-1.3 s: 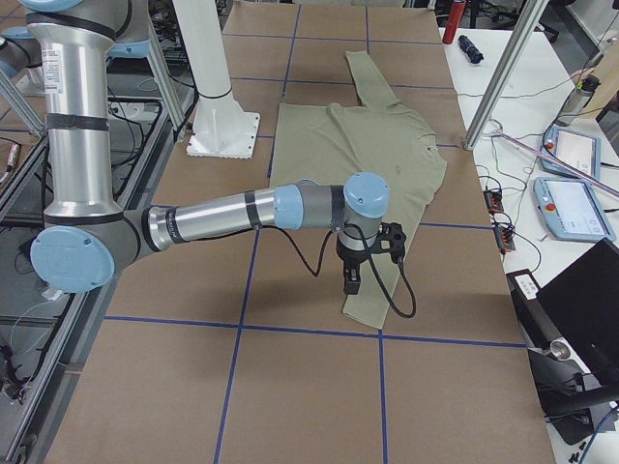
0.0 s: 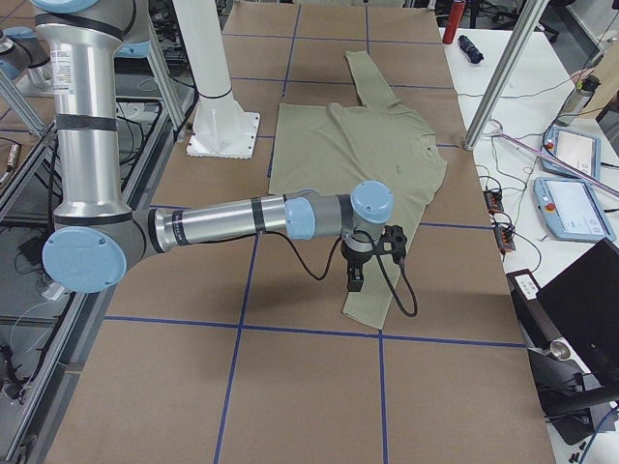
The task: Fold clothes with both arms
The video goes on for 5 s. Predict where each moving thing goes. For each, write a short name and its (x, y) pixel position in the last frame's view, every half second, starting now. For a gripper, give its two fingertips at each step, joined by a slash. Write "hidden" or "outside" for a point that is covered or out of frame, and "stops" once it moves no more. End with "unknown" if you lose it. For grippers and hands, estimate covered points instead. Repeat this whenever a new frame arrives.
robot's right gripper: (349, 256)/(350, 286) (364, 279)/(363, 307) (378, 292)/(375, 317) (380, 295)/(377, 320) (380, 297)/(377, 321) (380, 301)/(377, 323) (378, 305)/(374, 326) (377, 308)/(373, 327) stops

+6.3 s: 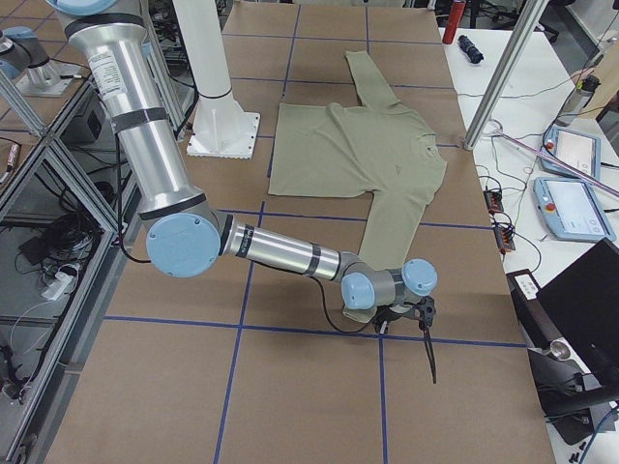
olive green long-sleeve shirt: (366, 168) (366, 167) (365, 162) (363, 156) (362, 152) stops
robot's left gripper: outside/(365, 5) outside/(365, 4) outside/(365, 4) outside/(367, 4) outside/(367, 5) outside/(368, 6) (376, 4)/(368, 10) (374, 18)/(366, 25) (376, 33)/(371, 39) (369, 45)/(365, 52) (367, 47)/(363, 53)
robot's right gripper: (375, 321)/(375, 322) (385, 299)/(385, 300) (388, 231)/(388, 232) (388, 148)/(388, 149) (387, 113)/(387, 114) (379, 108)/(378, 109) (373, 108)/(372, 109) (376, 95)/(371, 110) (381, 120)/(373, 139) (381, 143)/(373, 164) (381, 152)/(373, 174)

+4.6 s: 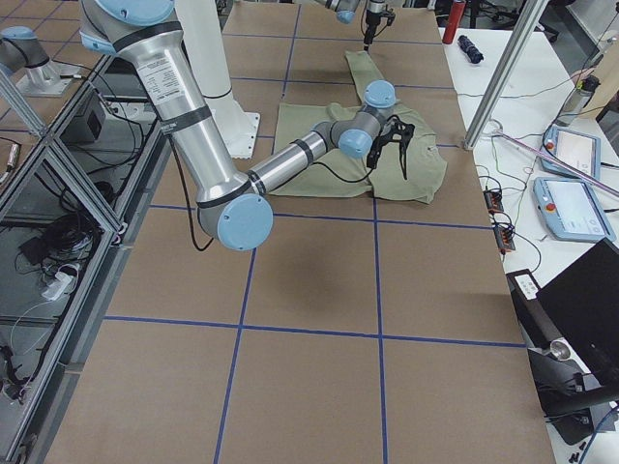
robot's left gripper: (369, 46)/(364, 53) (367, 48)/(363, 54) (365, 51)/(361, 56) (363, 53)/(360, 59) (363, 56)/(361, 59) (366, 57)/(366, 57) (375, 61)/(375, 61) (375, 100)/(375, 100) (383, 140)/(384, 141) (385, 155)/(385, 155) (377, 155)/(384, 157)
robot's right gripper: (382, 146)/(374, 167) (381, 153)/(372, 175) (378, 154)/(370, 176) (378, 153)/(370, 175) (376, 153)/(367, 175) (375, 156)/(366, 178) (372, 171)/(364, 194) (368, 196)/(361, 220) (365, 210)/(359, 235) stops

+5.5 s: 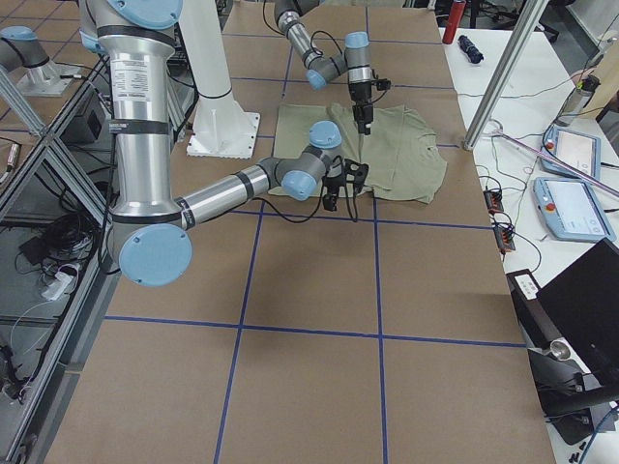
robot's left gripper: (362, 136)/(368, 137) (358, 114)/(362, 114) (358, 109)/(362, 110) (355, 104)/(358, 105) (354, 104)/(358, 105) (354, 104)/(357, 104) (347, 98)/(351, 98) (311, 97)/(315, 100) (287, 99)/(291, 105) (284, 103)/(287, 109) (284, 106)/(286, 110)
robot's right gripper: (344, 188)/(335, 210) (306, 168)/(295, 186) (281, 174)/(268, 189) (277, 182)/(265, 195) (275, 188)/(267, 197) (273, 191)/(270, 194) (273, 189)/(272, 189) (273, 187)/(272, 187) stops

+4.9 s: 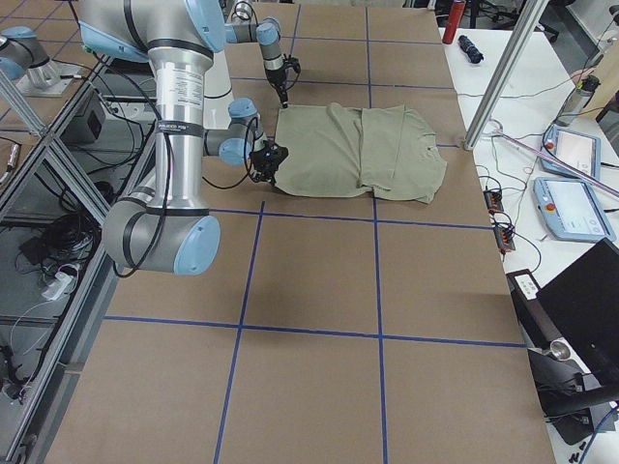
olive green long-sleeve shirt: (358, 153) (356, 150) (354, 147) (351, 146) (352, 147) (367, 150) (375, 151) stops
robot's left gripper: (283, 105)/(286, 110) (285, 107)/(285, 107) (276, 93)/(276, 93) (266, 83)/(266, 83) (295, 77)/(295, 77) (345, 78)/(346, 78) (378, 85)/(379, 85) (393, 93)/(393, 93) (396, 96)/(396, 96) (396, 93)/(399, 96) (395, 91)/(398, 94)
robot's right gripper: (273, 184)/(273, 184) (274, 181)/(273, 181) (265, 169)/(265, 170) (253, 157)/(252, 158) (282, 154)/(281, 155) (346, 164)/(346, 165) (393, 175)/(393, 176) (410, 185)/(410, 186) (411, 189)/(411, 189) (410, 183)/(407, 192) (374, 184)/(367, 196)

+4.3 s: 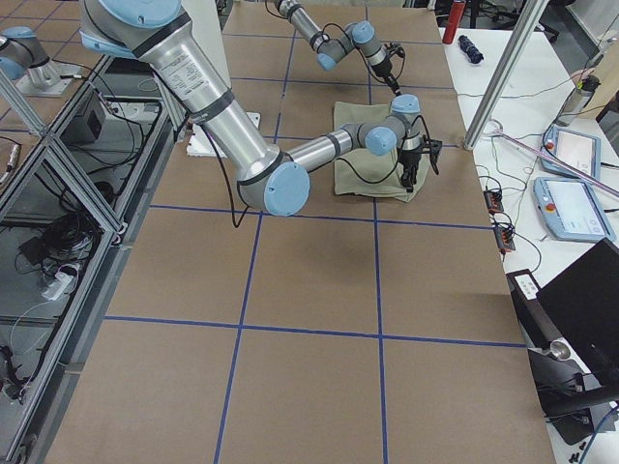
olive green long-sleeve shirt: (380, 151) (380, 151) (380, 151) (380, 151) (380, 151) (378, 151) (355, 158) (332, 164) (314, 169) stops
robot's left gripper: (396, 94)/(398, 96) (396, 91)/(399, 95) (394, 91)/(396, 94) (393, 90)/(396, 93) (393, 90)/(396, 93) (393, 90)/(396, 93) (387, 88)/(389, 91) (361, 89)/(364, 90) (343, 98)/(347, 99) (333, 100)/(338, 102) (323, 110)/(327, 113)
robot's right gripper: (413, 185)/(410, 192) (388, 184)/(383, 195) (360, 185)/(351, 198) (351, 183)/(341, 197) (348, 184)/(338, 197) (340, 189)/(340, 191) (313, 182)/(313, 183) (264, 175)/(263, 176) (237, 168)/(236, 169) (265, 161)/(252, 176) (302, 175)/(288, 194)

